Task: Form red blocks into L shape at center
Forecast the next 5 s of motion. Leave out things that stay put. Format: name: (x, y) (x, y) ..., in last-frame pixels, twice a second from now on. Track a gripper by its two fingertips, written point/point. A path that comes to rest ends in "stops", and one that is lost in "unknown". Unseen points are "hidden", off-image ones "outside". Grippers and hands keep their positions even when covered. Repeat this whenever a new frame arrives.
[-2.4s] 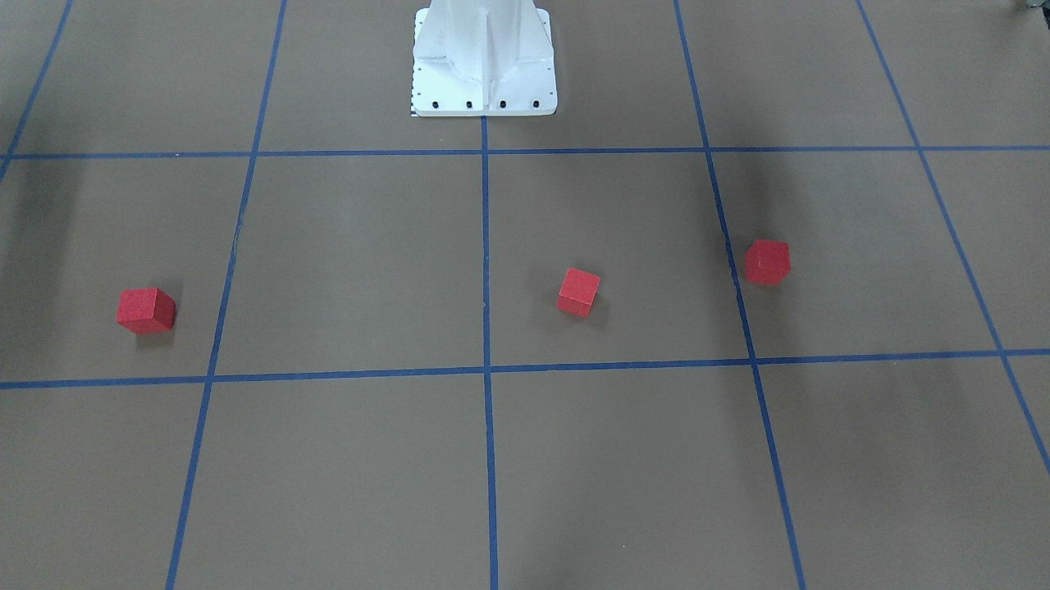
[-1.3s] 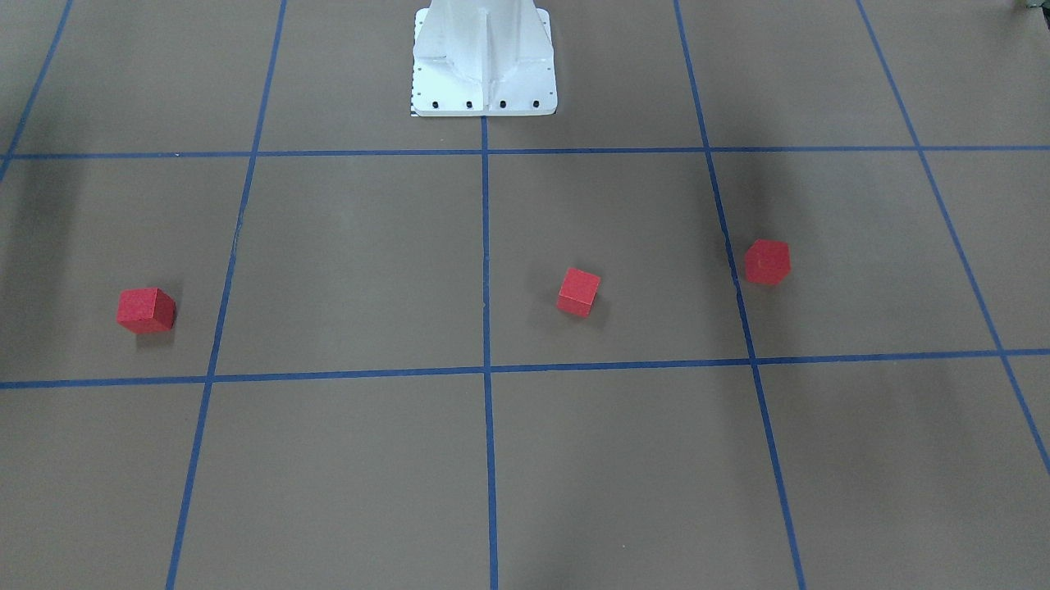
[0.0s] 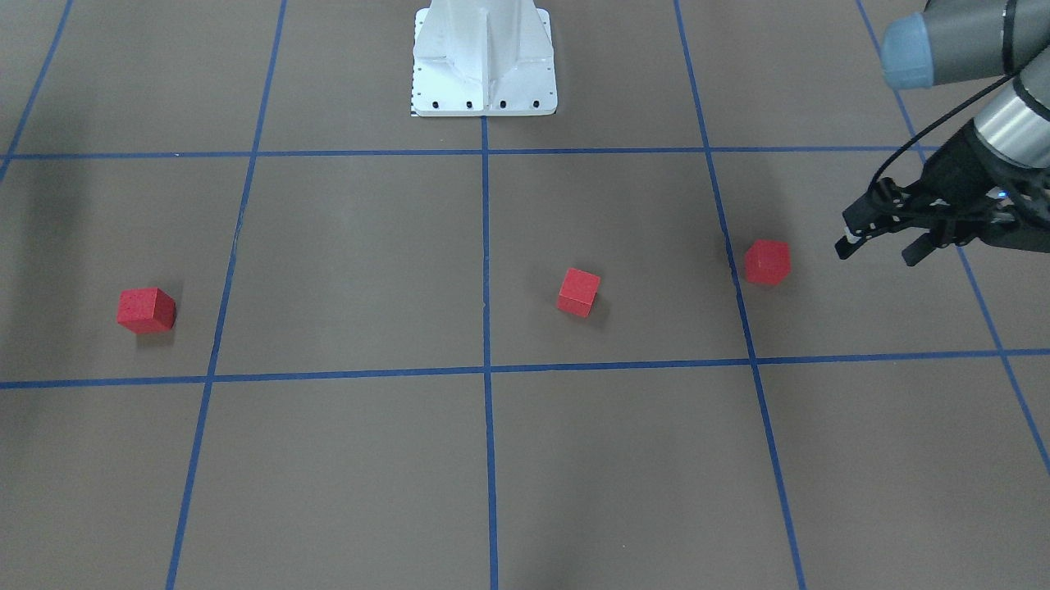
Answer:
red block: (579, 292) (579, 292) (579, 292) (579, 292) (578, 292) (577, 292) (563, 296) (526, 310) (495, 321) stops
robot's left gripper: (908, 262)/(845, 255) (732, 269)/(668, 260) (637, 296)/(577, 282) (615, 300)/(559, 286) (610, 299)/(556, 286) (604, 301)/(553, 289) (581, 292)/(548, 286) (526, 308)/(490, 306) (512, 325)/(477, 324) (511, 323)/(477, 323) (506, 316)/(472, 315)

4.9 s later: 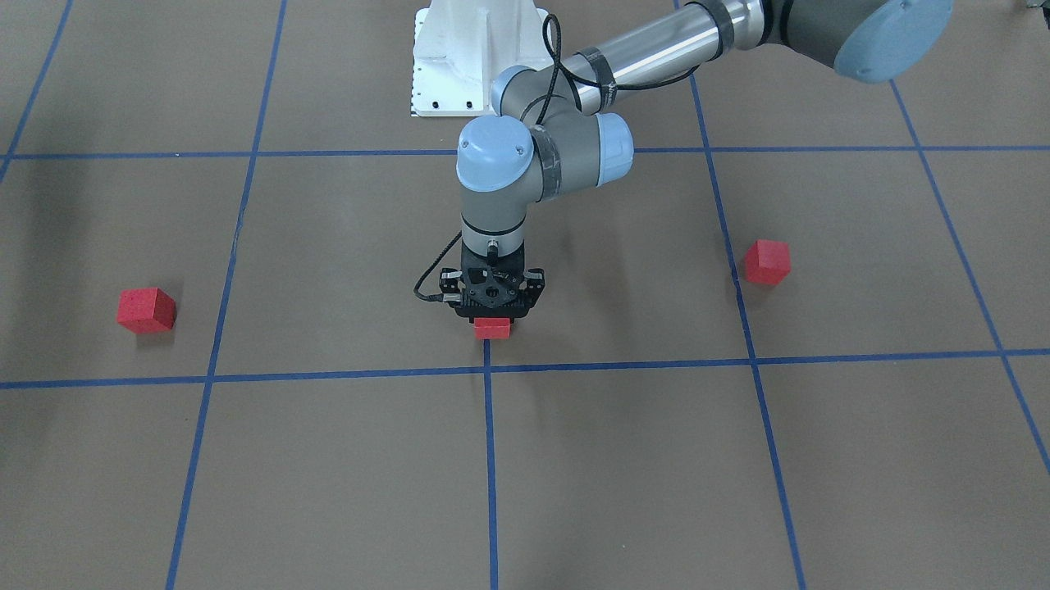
red block: (146, 310) (146, 310) (146, 310) (146, 310) (146, 310) (146, 310) (149, 309) (157, 308) (262, 284) (368, 260) (452, 245)
robot's left gripper: (506, 317)/(473, 317) (511, 314)/(466, 313) (538, 337)/(475, 337) (645, 361)/(577, 364) (672, 363)/(605, 367) (675, 363)/(607, 366) (676, 362)/(609, 366) (683, 361)/(616, 365) (767, 344)/(701, 343) (849, 336)/(782, 335) (882, 336)/(814, 335)
robot's right gripper: outside outside (13, 267)/outside (147, 285)/(78, 300) (169, 293)/(104, 306) (178, 297)/(115, 309) (188, 297)/(129, 308) (188, 296)/(152, 305) (279, 285)/(243, 296) (413, 255)/(379, 262) (489, 237)/(456, 242)

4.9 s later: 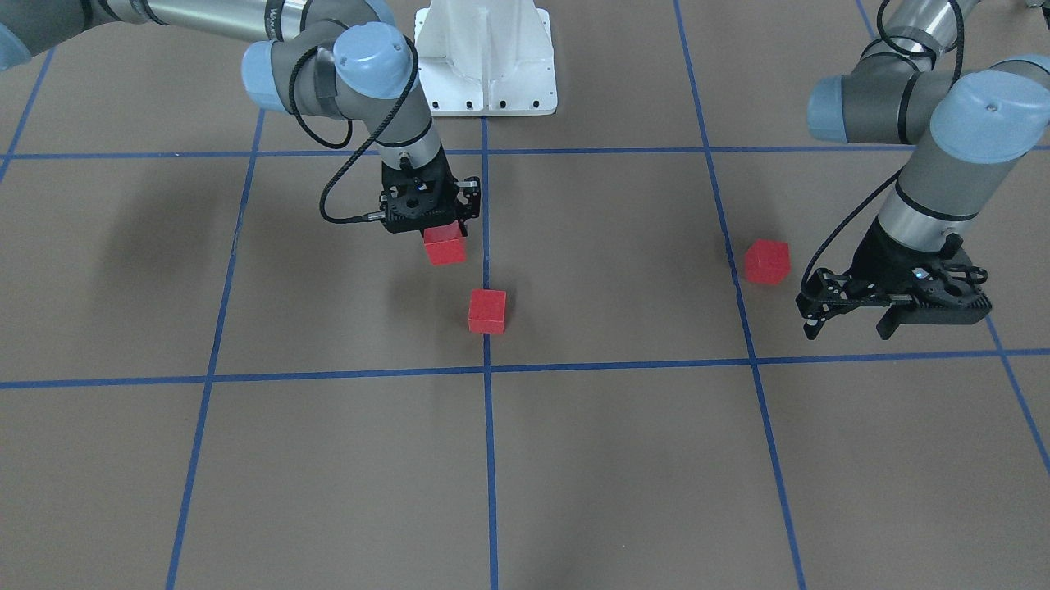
red block: (443, 243) (473, 252) (487, 269) (487, 279) (485, 284) stops
robot's left gripper: (879, 336)/(811, 335) (886, 335)/(818, 335) (887, 335)/(819, 335) (887, 335)/(819, 335) (887, 334)/(820, 334) (888, 334)/(820, 334) (890, 332)/(823, 333) (879, 316)/(819, 318) (816, 295)/(760, 292) (802, 284)/(747, 280) (802, 277)/(749, 273)
robot's right gripper: (470, 236)/(438, 241) (508, 246)/(475, 250) (511, 259)/(478, 262) (510, 272)/(477, 275) (505, 277)/(472, 280) (509, 278)/(466, 282) (515, 278)/(458, 284) (489, 289)/(425, 294) (437, 307)/(370, 311) (416, 314)/(348, 317) (413, 316)/(344, 319)

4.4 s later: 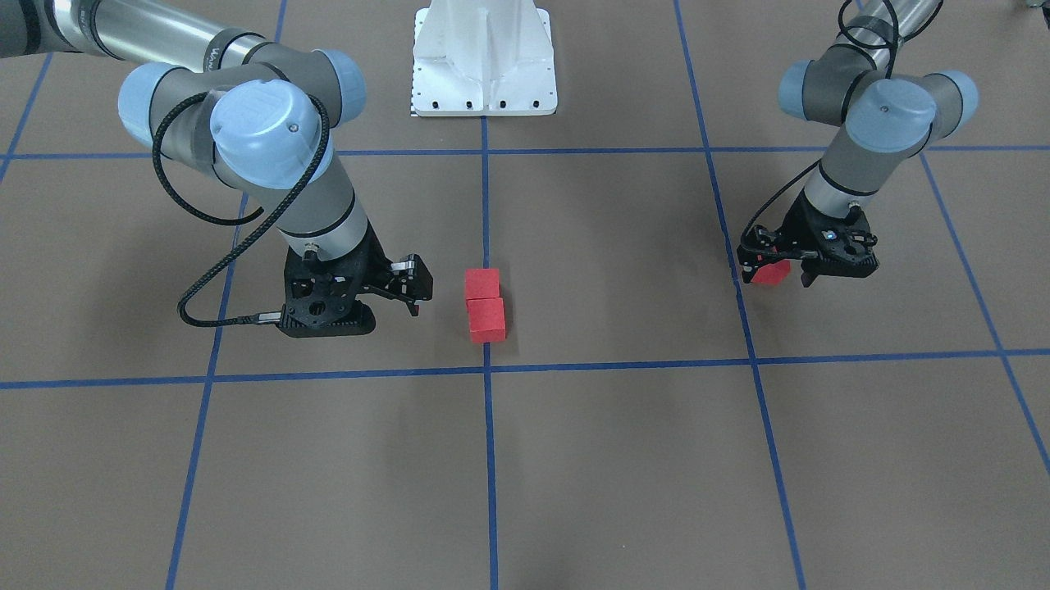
red block: (766, 262) (768, 260) (766, 259) (734, 255) (702, 251) (640, 285) (579, 318) (561, 321) (543, 323) (530, 324) (524, 322)
robot's left gripper: (803, 285)/(748, 281) (802, 278)/(749, 274) (790, 269)/(759, 267) (767, 246)/(734, 247) (712, 259)/(686, 277) (651, 279)/(642, 308) (600, 301)/(600, 333) (577, 300)/(581, 332) (561, 301)/(567, 334) (542, 303)/(548, 335) (535, 301)/(541, 332)
robot's right gripper: (417, 314)/(348, 317) (413, 316)/(345, 318) (409, 317)/(341, 319) (398, 319)/(329, 321) (329, 330)/(258, 339) (274, 330)/(204, 347) (264, 320)/(198, 341) stops

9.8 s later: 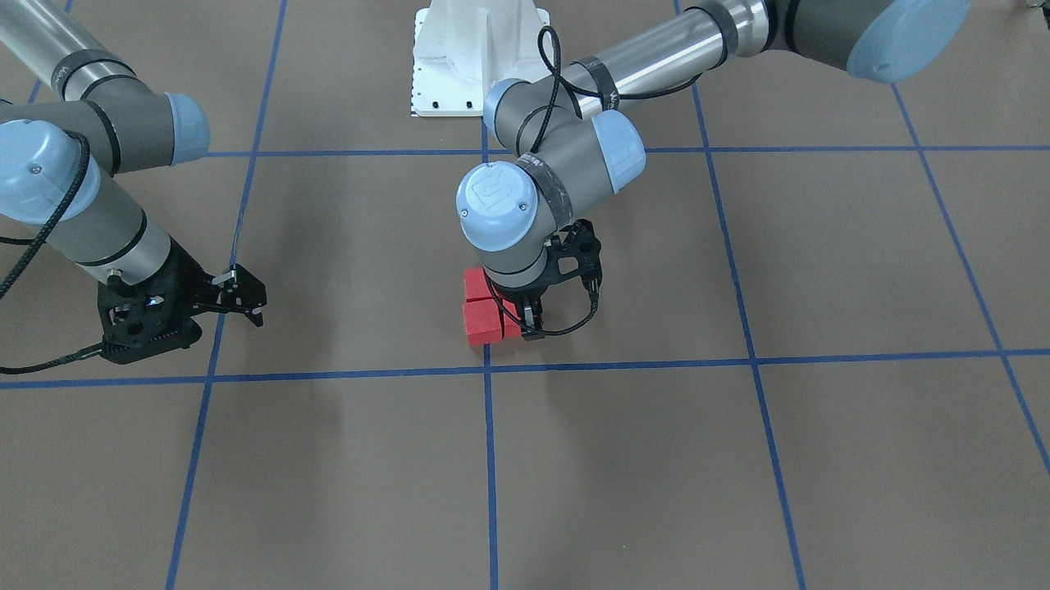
robot's left gripper: (530, 290)/(536, 329) (537, 288)/(542, 337) (594, 298)/(582, 353) (715, 284)/(675, 322) (883, 283)/(825, 302) outside/(987, 259) outside outside outside stops
robot's right gripper: (262, 325)/(196, 345) (258, 327)/(191, 348) (244, 327)/(174, 346) (145, 353)/(69, 364) (25, 343)/outside outside outside outside outside outside outside

